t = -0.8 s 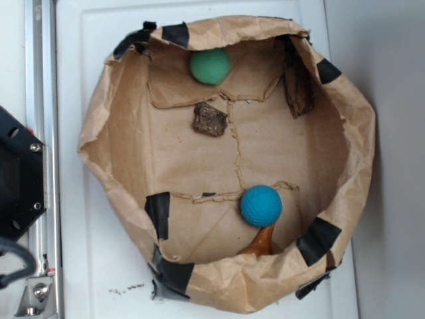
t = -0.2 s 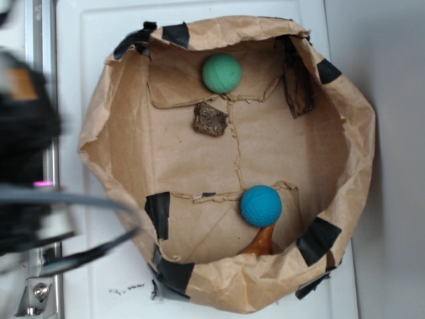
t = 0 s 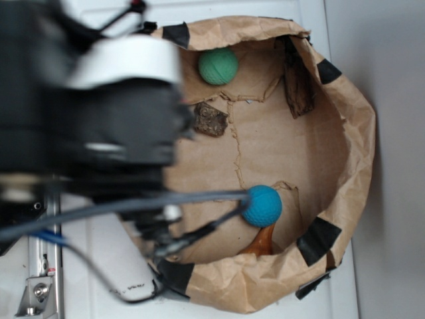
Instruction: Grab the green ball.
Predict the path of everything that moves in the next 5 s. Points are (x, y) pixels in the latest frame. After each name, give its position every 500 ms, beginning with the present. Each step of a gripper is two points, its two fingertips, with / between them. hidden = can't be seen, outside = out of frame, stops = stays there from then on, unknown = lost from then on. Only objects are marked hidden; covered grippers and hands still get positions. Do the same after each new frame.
robot's right gripper: (103, 135)/(134, 222) (178, 142)/(238, 198) (167, 132)/(231, 163) (182, 119)/(244, 146) (206, 91)/(266, 121) (206, 90)/(266, 120) (190, 105)/(251, 128) (201, 129)/(263, 150) (210, 100)/(268, 117) (210, 89)/(268, 103) (208, 81)/(266, 95)

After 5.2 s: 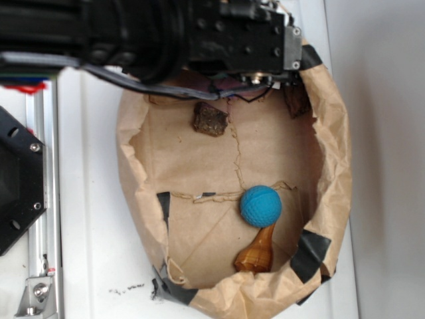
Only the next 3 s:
green ball: hidden hidden hidden hidden hidden (249, 108) (205, 126)
robot's right gripper: (207, 75)/(263, 88) (209, 74)/(262, 86) (213, 76)/(246, 83) (215, 78)/(241, 83) (223, 81)/(246, 90) (251, 129)/(268, 151) (200, 135)/(206, 164)

